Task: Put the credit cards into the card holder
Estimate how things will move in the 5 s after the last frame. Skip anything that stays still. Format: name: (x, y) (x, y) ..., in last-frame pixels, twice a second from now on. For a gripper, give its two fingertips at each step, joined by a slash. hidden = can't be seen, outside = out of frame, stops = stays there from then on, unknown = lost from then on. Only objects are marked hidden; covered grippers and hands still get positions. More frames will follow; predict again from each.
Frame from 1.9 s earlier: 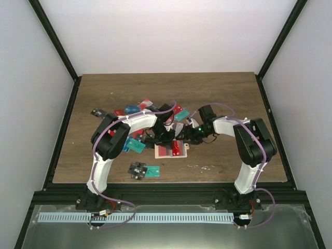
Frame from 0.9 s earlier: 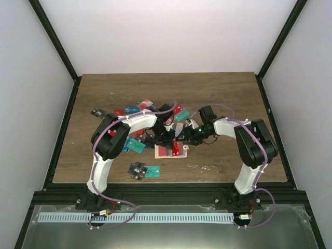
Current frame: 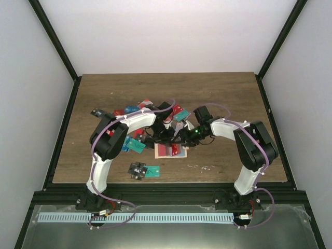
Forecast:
red credit card: (175, 148) (171, 148) (166, 149) (164, 149) stops
black VIP card: (138, 170) (138, 170) (138, 170) (138, 170) (138, 170) (141, 171) (147, 173) (152, 174) (156, 174) stops
black VIP card: (138, 172) (138, 172) (138, 172) (138, 172) (138, 172) (139, 172) (142, 172) (147, 173) (150, 173) stops
teal credit card: (151, 171) (151, 171) (151, 171) (151, 171) (151, 171) (152, 171) (155, 170) (160, 170) (163, 171) stops
robot's left gripper: (170, 146)/(170, 146) (158, 135)/(158, 135) (144, 138)/(144, 138) (132, 158)/(138, 156) (126, 162)/(136, 159) (132, 168)/(140, 165) (138, 172)/(145, 171) (143, 173)/(150, 174) (150, 165)/(156, 167) (148, 170)/(154, 172) (148, 171)/(154, 173)
robot's right gripper: (172, 143)/(178, 145) (167, 141)/(173, 143) (153, 146)/(159, 147) (159, 154)/(166, 155) (161, 170)/(170, 172) (167, 169)/(176, 173) (162, 181)/(173, 186) (159, 178)/(169, 184) (163, 179)/(173, 187) (161, 178)/(170, 186) (160, 179)/(169, 187)

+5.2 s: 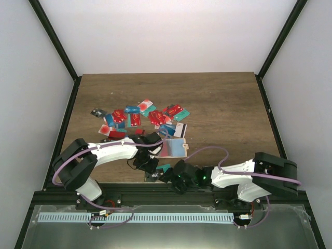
black VIP card: (156, 174) (158, 175) (160, 175) (161, 175) (162, 175) (160, 174) (157, 160) (165, 134) (177, 127) (175, 125) (174, 122)
robot's left gripper: (148, 170)/(154, 172) (150, 175)/(157, 178) (153, 179)/(160, 181) (154, 180)/(159, 182) (156, 182)/(161, 183) (156, 175)/(161, 177) (148, 152)/(156, 153) (147, 130)/(156, 130) (163, 120)/(170, 120) (171, 122)/(175, 121) (171, 121)/(173, 121)
robot's right gripper: (159, 179)/(169, 187) (161, 178)/(170, 187) (161, 178)/(167, 185) (161, 180)/(165, 184) (161, 182)/(162, 182) (158, 182)/(158, 182) (149, 165)/(149, 165) (170, 130)/(170, 131) (178, 133)/(178, 133) (177, 132)/(177, 132) (176, 129)/(176, 129)

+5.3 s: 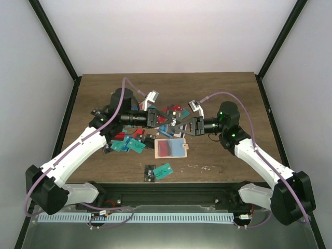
black VIP card: (174, 121) (159, 126) (146, 134) (141, 139) (140, 141) (141, 143) (150, 142) (162, 143) (164, 148) (165, 149) (166, 148)
robot's left gripper: (172, 120)/(172, 120) (160, 123)/(160, 123) (142, 131)/(142, 131) (139, 138)/(140, 138) (139, 140)/(139, 140) (139, 140)/(139, 140) (148, 138)/(148, 137) (161, 139)/(162, 139) (163, 146)/(163, 146) stops
robot's right gripper: (175, 128)/(175, 128) (174, 131)/(177, 133) (167, 146)/(170, 147) (171, 147)/(171, 147) (170, 150)/(171, 150) (164, 150)/(169, 150) (163, 140)/(171, 140) (177, 146)/(184, 148) (178, 150)/(184, 152) (179, 152)/(185, 155) (179, 152)/(185, 155)

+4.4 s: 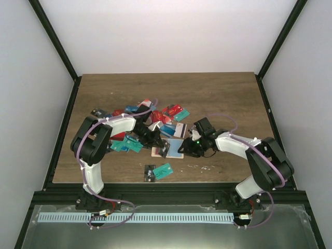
black VIP card: (164, 149) (166, 148) (168, 147) (171, 147) (174, 147) (175, 148) (175, 148) (175, 148) (174, 147) (171, 147) (171, 147)
robot's left gripper: (163, 147)/(163, 146) (165, 146)/(165, 146) (167, 144)/(167, 144) (170, 143)/(170, 143) (172, 144)/(173, 144) (173, 145)/(174, 145) (174, 145)/(175, 145) (173, 146)/(175, 145) (171, 145)/(175, 144) (167, 145)/(175, 143) (163, 143)/(174, 140)

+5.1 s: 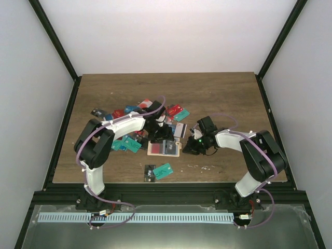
black VIP card: (171, 147) (171, 147) (171, 147) (171, 147) (171, 147) (171, 147) (170, 147) (170, 146) (169, 146) (165, 145) (160, 146)
robot's left gripper: (163, 142)/(173, 140) (165, 141)/(168, 141) (166, 145)/(166, 145) (164, 147)/(165, 147) (165, 148)/(165, 148) (165, 148)/(165, 148) (165, 148)/(165, 148) (165, 148)/(165, 148) (165, 148)/(165, 148) (162, 142)/(163, 142) (147, 134)/(147, 134)
robot's right gripper: (183, 151)/(184, 151) (180, 148)/(182, 148) (176, 146)/(178, 147) (176, 148)/(177, 149) (175, 148)/(178, 149) (174, 148)/(177, 150) (174, 149)/(177, 151) (173, 148)/(176, 150) (171, 148)/(174, 149) (166, 144)/(169, 145) (153, 142)/(158, 144)

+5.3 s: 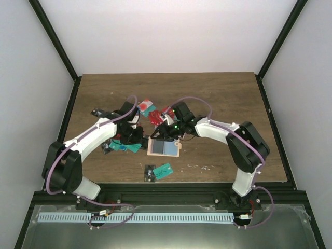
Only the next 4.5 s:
teal credit card: (163, 171) (163, 171) (163, 171) (163, 171) (163, 173) (163, 175) (164, 177) (164, 179) (164, 180) (166, 172)
robot's left gripper: (140, 142)/(142, 142) (147, 155)/(149, 155) (157, 156)/(159, 156) (162, 162)/(164, 162) (163, 169)/(166, 169) (162, 169)/(164, 170) (161, 172)/(164, 172) (162, 174)/(164, 175) (160, 178)/(162, 178) (157, 169)/(160, 170)
robot's right gripper: (151, 138)/(156, 139) (168, 155)/(174, 157) (176, 162)/(182, 165) (178, 165)/(185, 168) (178, 165)/(185, 168) (173, 178)/(181, 181) (168, 181)/(176, 186) (161, 180)/(168, 186) (160, 181)/(162, 183) (162, 177)/(162, 177)

